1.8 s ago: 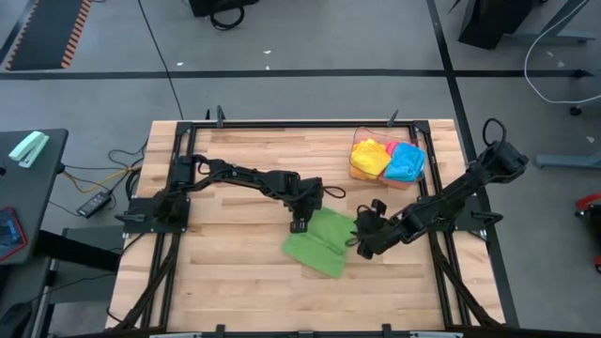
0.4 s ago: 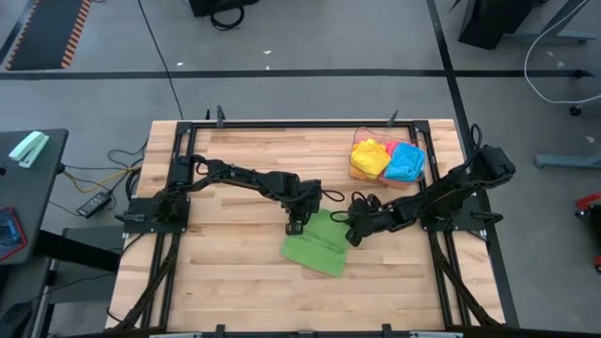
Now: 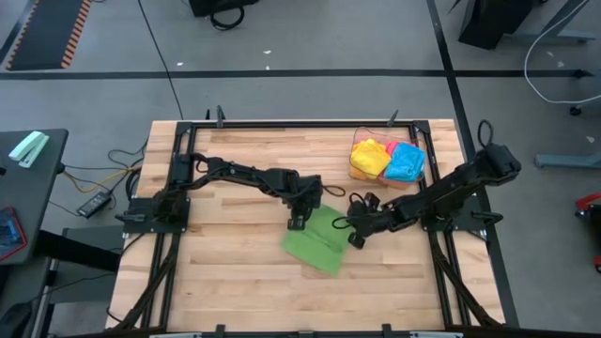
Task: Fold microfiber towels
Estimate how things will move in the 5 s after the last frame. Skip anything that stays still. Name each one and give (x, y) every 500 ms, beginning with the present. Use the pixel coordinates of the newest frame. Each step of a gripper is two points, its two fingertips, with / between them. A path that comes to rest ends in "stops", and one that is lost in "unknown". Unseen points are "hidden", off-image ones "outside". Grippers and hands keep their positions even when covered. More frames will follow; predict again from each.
green microfiber towel: (318, 238) (323, 228) (328, 217) (328, 219) (327, 221) (326, 223) (326, 226) (327, 229) stops
robot's left gripper: (306, 211)/(306, 213) (316, 195)/(316, 197) (313, 195)/(312, 197) (310, 207)/(310, 209) (310, 207)/(310, 208) (307, 215)/(306, 217) (305, 224)/(304, 226) (305, 230)/(304, 232) (305, 232)/(303, 237) (306, 228)/(301, 238) (306, 224)/(302, 234)
robot's right gripper: (346, 221)/(347, 220) (358, 200)/(358, 200) (355, 202)/(355, 201) (351, 214)/(351, 213) (348, 216)/(348, 215) (350, 223)/(351, 222) (350, 228)/(350, 228) (351, 236)/(351, 230) (349, 240)/(349, 231) (343, 231)/(343, 222) (340, 217)/(342, 209)

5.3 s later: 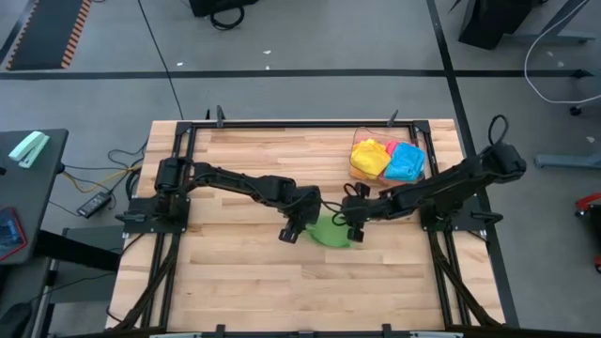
robot's left gripper: (308, 220)/(305, 229) (308, 214)/(305, 223) (305, 212)/(303, 221) (303, 211)/(300, 220) (302, 218)/(298, 226) (312, 221)/(308, 228) (308, 219)/(306, 225) (308, 221)/(306, 227) (306, 232)/(304, 238) stops
robot's right gripper: (340, 217)/(341, 209) (337, 233)/(337, 225) (343, 222)/(344, 214) (344, 213)/(345, 205) (344, 231)/(343, 222) (344, 231)/(343, 223) (349, 228)/(349, 220) (352, 233)/(349, 225) (361, 233)/(354, 224) (356, 229)/(346, 224) (349, 236)/(345, 234)

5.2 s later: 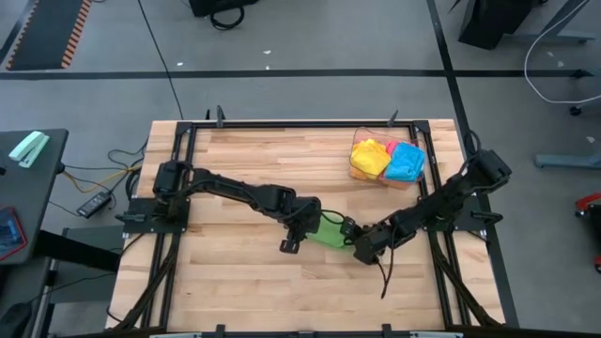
green microfiber towel: (333, 233) (341, 246) (366, 276) (358, 272) (354, 271) (350, 269) (349, 265) stops
robot's left gripper: (308, 233)/(306, 239) (312, 246)/(310, 251) (325, 260)/(324, 263) (342, 267)/(342, 270) (336, 262)/(336, 264) (333, 257)/(333, 258) stops
robot's right gripper: (347, 238)/(347, 238) (359, 254)/(358, 253) (391, 291)/(391, 291) (378, 289)/(378, 289) (364, 288)/(364, 288) (359, 285)/(358, 285) (350, 267)/(350, 266) (346, 254)/(345, 253) (347, 249)/(341, 239) (350, 262)/(343, 251) (345, 267)/(341, 256)

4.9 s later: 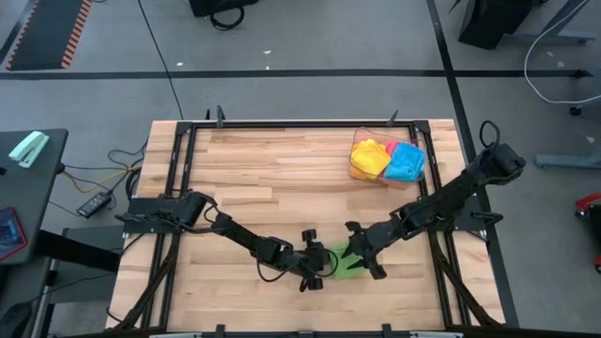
robot's right gripper: (348, 270)/(342, 259) (340, 261)/(336, 246) (337, 270)/(333, 255) (338, 266)/(335, 251) (347, 281)/(340, 265) (343, 273)/(340, 256) (346, 270)/(343, 250) (346, 270)/(342, 251) (356, 263)/(354, 245) (347, 270)/(344, 251) (338, 265)/(336, 248)

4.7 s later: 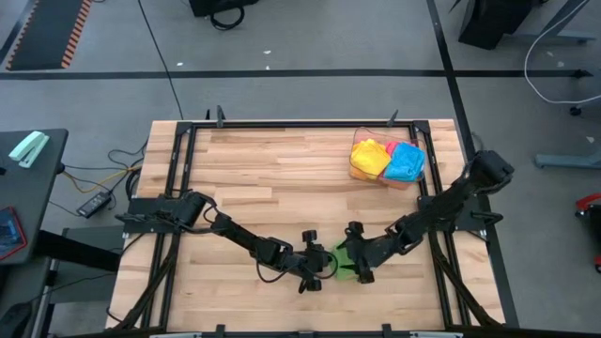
robot's right gripper: (341, 267)/(337, 249) (340, 268)/(337, 250) (351, 262)/(349, 244) (349, 256)/(347, 239) (354, 252)/(352, 235) (359, 253)/(358, 235) (358, 250)/(359, 232) (357, 251)/(358, 232) (355, 253)/(355, 234) (353, 272)/(351, 253) (351, 281)/(347, 263)

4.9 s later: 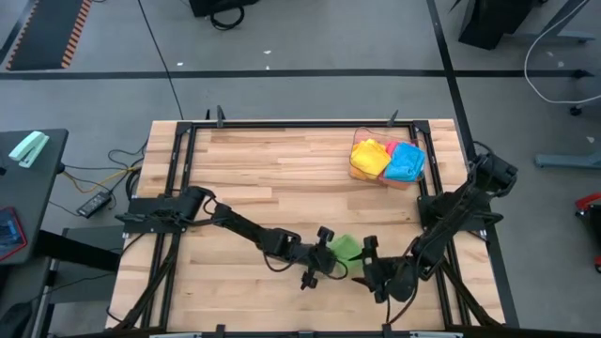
green microfiber towel: (346, 255) (345, 257) (348, 260) (348, 259) (349, 253) (355, 230) (367, 198) (379, 171) (389, 155) (399, 139) (398, 141)
robot's left gripper: (336, 259)/(335, 260) (336, 264)/(336, 265) (338, 268)/(338, 269) (339, 266)/(338, 268) (338, 259)/(337, 274) (337, 251)/(337, 267) (334, 253)/(332, 260) (336, 243)/(336, 249) (338, 233)/(338, 238) (339, 227)/(339, 232) (339, 225)/(339, 229)
robot's right gripper: (352, 278)/(349, 260) (347, 280)/(343, 263) (345, 271)/(342, 255) (341, 265)/(339, 251) (341, 259)/(341, 254) (356, 239)/(356, 234) (365, 204)/(366, 200) (379, 177)/(381, 175) (398, 151)/(401, 148) (407, 142)/(410, 139) (407, 143)/(408, 140)

